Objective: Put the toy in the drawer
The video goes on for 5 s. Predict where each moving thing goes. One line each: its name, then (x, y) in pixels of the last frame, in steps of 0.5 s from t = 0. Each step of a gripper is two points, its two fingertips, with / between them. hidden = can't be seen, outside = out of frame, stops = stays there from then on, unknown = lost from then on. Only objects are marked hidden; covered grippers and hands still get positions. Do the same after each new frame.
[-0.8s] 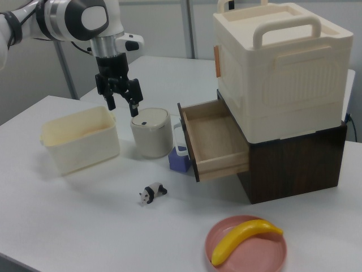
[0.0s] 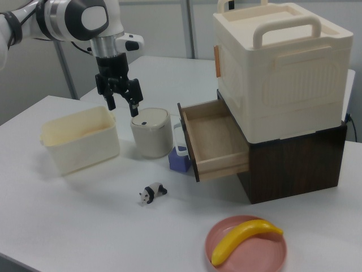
black and white toy panda: (153, 193) (153, 193) (153, 193) (153, 193) (153, 193) (153, 193) (155, 188) (159, 173) (174, 151) (193, 128) (206, 128)
gripper: (135, 115)/(114, 109) (135, 117)/(114, 111) (134, 123)/(112, 117) (132, 131)/(110, 126) (141, 155)/(118, 151) (153, 182)/(132, 179) (161, 194)/(143, 192) (161, 185)/(152, 184) (152, 129)/(143, 126) (186, 113)/(178, 109) (207, 136)/(199, 132)

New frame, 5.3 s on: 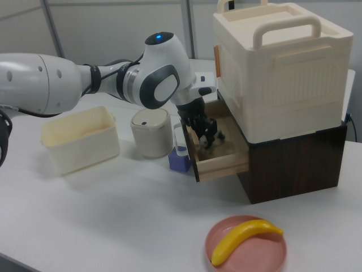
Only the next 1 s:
gripper: (212, 141)/(202, 136) (202, 125)/(182, 116) (125, 113)/(102, 109)

